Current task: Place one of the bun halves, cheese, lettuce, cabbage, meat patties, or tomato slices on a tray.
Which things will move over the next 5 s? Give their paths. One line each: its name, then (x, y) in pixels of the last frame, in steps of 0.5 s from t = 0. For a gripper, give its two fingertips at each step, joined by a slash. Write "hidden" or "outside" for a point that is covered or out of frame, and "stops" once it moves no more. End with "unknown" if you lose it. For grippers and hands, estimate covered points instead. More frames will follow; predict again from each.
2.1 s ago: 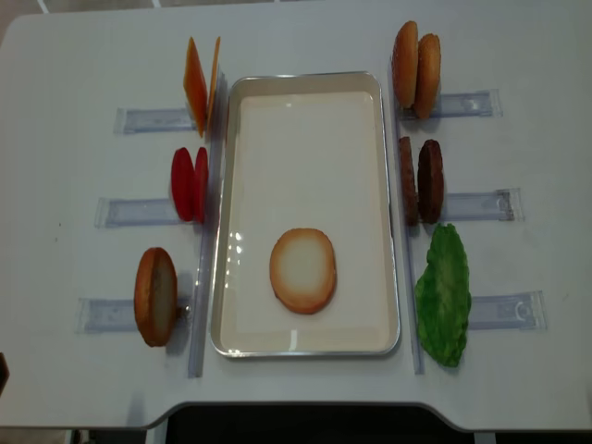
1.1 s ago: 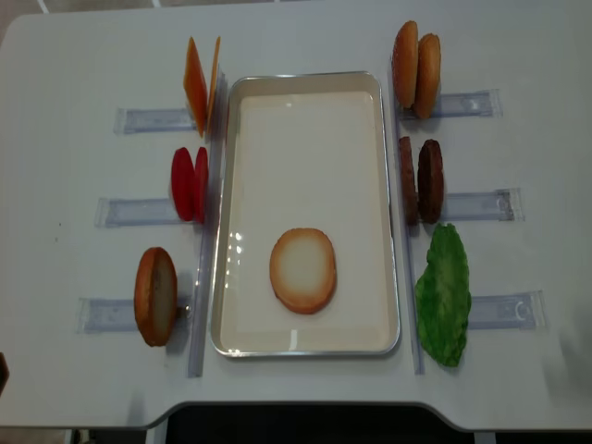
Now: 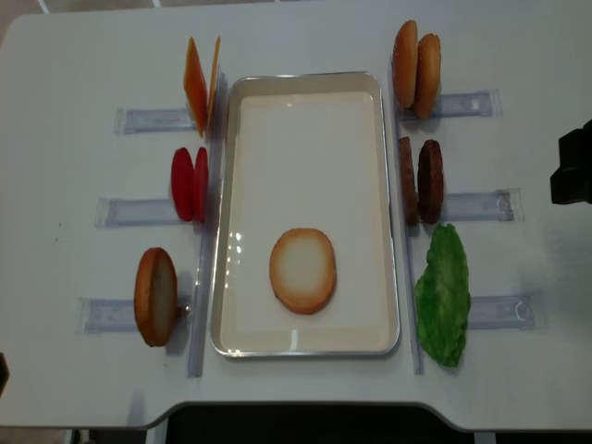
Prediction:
green lettuce leaf: (446, 293) (446, 293) (446, 293) (446, 293) (446, 293) (448, 296) (447, 281) (437, 211) (358, 185) (318, 206) (287, 234)
black robot gripper: (554, 201)/(568, 203) (474, 226)/(489, 228) (455, 234)/(475, 235) (433, 256)/(454, 261) (426, 271)/(446, 275) (440, 274)/(453, 277) (448, 260)/(457, 263) (439, 194)/(448, 197) (365, 170)/(372, 176) (325, 191)/(330, 197) (295, 218)/(299, 225)

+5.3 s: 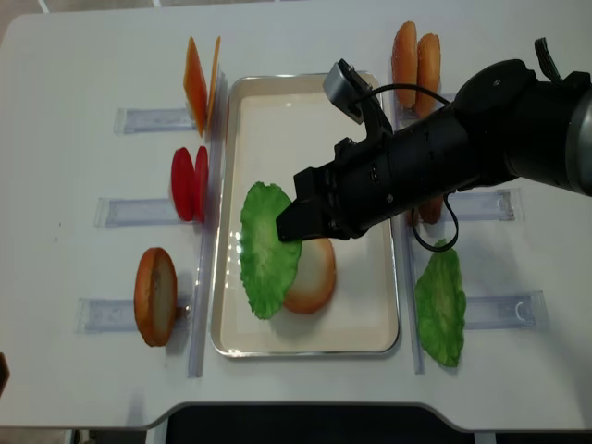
green lettuce leaf: (270, 250) (278, 253) (285, 256) (290, 256) (291, 254) (293, 254) (296, 257) (299, 259) (303, 262) stops
black robot gripper: (278, 233)/(281, 241) (285, 236)/(289, 243) (293, 238)/(296, 245) (297, 239)/(301, 245) (300, 238)/(304, 245) (303, 238)/(307, 245) (311, 241)/(315, 247) (316, 243)/(320, 250) (319, 248)/(315, 244) (333, 234)/(330, 230) (348, 203)/(342, 203)

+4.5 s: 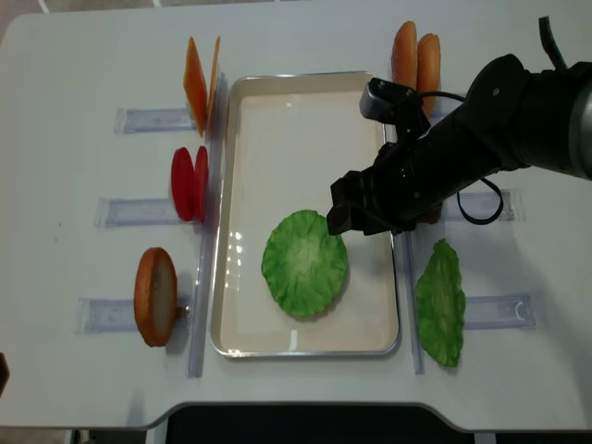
black robot gripper: (333, 235)/(329, 231) (346, 204)/(340, 204) (390, 181)/(380, 183) (462, 142)/(450, 146) (548, 127)/(538, 130) outside outside outside outside outside outside

